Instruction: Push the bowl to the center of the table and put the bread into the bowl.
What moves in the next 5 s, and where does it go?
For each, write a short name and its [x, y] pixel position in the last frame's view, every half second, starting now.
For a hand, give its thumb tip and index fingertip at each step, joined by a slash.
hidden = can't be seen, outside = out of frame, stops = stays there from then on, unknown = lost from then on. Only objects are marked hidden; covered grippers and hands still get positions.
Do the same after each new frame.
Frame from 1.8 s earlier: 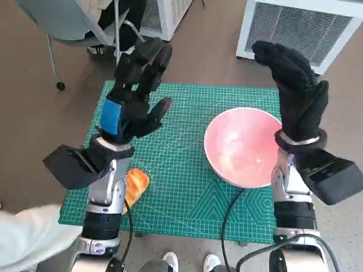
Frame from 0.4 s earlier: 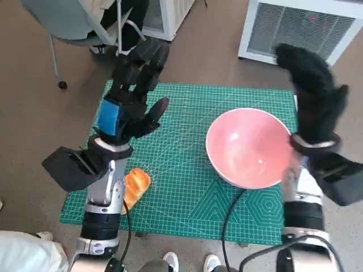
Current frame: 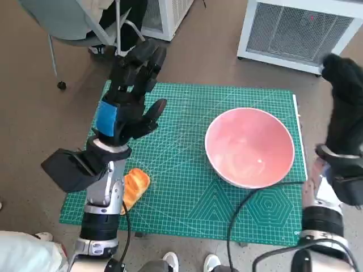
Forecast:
pink bowl: [248, 148] [248, 148] [248, 148] [248, 148] [233, 141] [220, 137] [213, 135] stops
left robot hand: [164, 101]/[163, 48] [164, 101]/[163, 49] [163, 103]/[161, 53] [158, 103]/[155, 54] [152, 106]/[150, 55] [147, 108]/[144, 57] [138, 120]/[131, 70] [129, 143]/[123, 96] [120, 170]/[120, 126] [121, 188]/[124, 145] [130, 199]/[132, 158]
right robot hand: [362, 105]/[328, 58] [362, 122]/[342, 99] [337, 133]/[310, 121] [310, 133]/[290, 126] [297, 118]/[274, 113] [282, 106]/[260, 102] [278, 97]/[257, 94] [288, 91]/[258, 77] [301, 88]/[257, 53] [302, 89]/[253, 44] [294, 94]/[247, 45]

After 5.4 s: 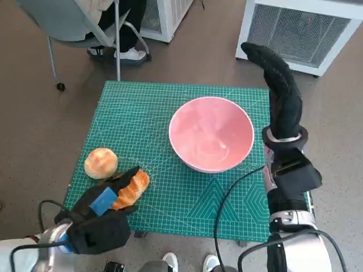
oblong ridged bread: [126, 192] [129, 184] [131, 179] [137, 180] [152, 161] [187, 121] [216, 111] [220, 124] [214, 134] [209, 145] [206, 144]
round bread bun: [101, 163] [99, 159] [99, 157] [97, 157] stops
left robot hand: [136, 208]/[138, 168] [139, 197]/[134, 158] [141, 193]/[137, 155] [146, 195]/[147, 162] [159, 178]/[163, 145] [190, 142]/[199, 105] [217, 131]/[232, 97] [207, 139]/[223, 104] [170, 143]/[182, 96] [133, 146]/[141, 89] [101, 153]/[105, 95]
right robot hand: [288, 97]/[243, 45] [291, 97]/[247, 45] [289, 99]/[247, 49] [290, 101]/[247, 50] [291, 102]/[249, 51] [293, 104]/[250, 52] [295, 107]/[251, 55] [297, 109]/[253, 56] stops

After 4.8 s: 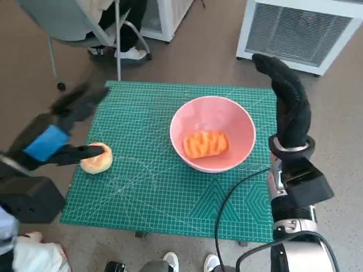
round bread bun: [96, 158] [96, 158] [96, 158] [96, 158] [96, 158] [97, 154] [104, 138] [110, 121] [161, 100] [200, 107] [210, 130]
left robot hand: [103, 150]/[108, 90] [98, 158]/[101, 104] [92, 166]/[95, 118] [95, 169]/[99, 127] [103, 169]/[107, 132] [107, 165]/[113, 134] [113, 150]/[120, 122] [120, 136]/[127, 110] [167, 117]/[181, 88] [205, 124]/[223, 98] [213, 135]/[238, 94]

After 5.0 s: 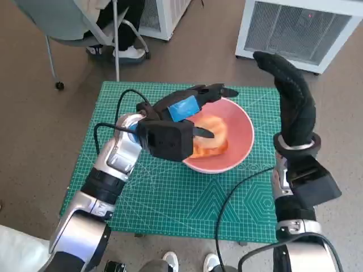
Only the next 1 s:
round bread bun: [210, 130] [220, 123] [216, 122]
left robot hand: [213, 135]/[238, 94] [220, 133]/[237, 79] [204, 109]/[204, 44]

